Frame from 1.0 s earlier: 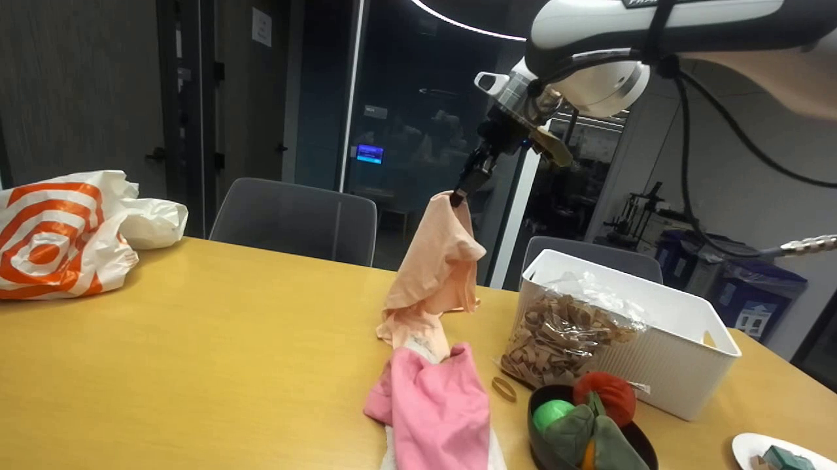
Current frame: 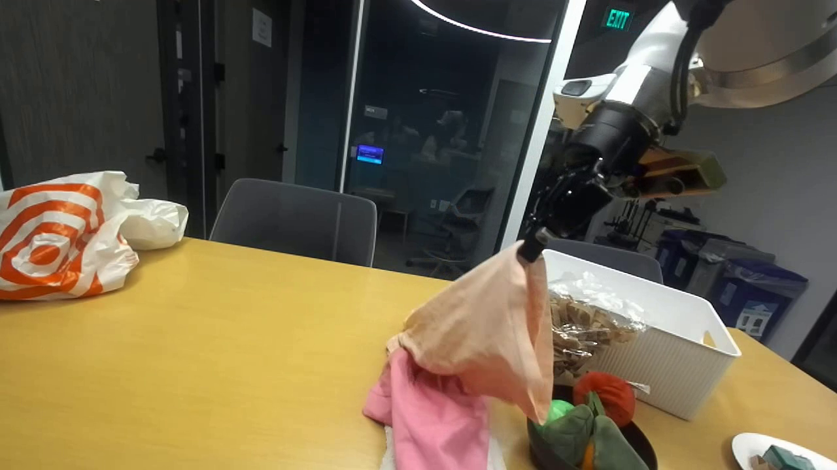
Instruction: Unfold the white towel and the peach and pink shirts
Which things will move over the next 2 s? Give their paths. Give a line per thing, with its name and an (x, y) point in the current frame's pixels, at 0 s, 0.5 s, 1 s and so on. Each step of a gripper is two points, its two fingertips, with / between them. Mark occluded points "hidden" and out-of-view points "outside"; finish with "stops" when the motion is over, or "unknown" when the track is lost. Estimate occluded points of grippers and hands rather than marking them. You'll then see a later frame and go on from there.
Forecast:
peach shirt: (485, 332) (466, 376) (462, 385) stops
gripper: (522, 257)/(525, 258) (636, 390)/(646, 393) (590, 399)/(630, 419) (545, 329)/(596, 366) (543, 269)/(579, 295)

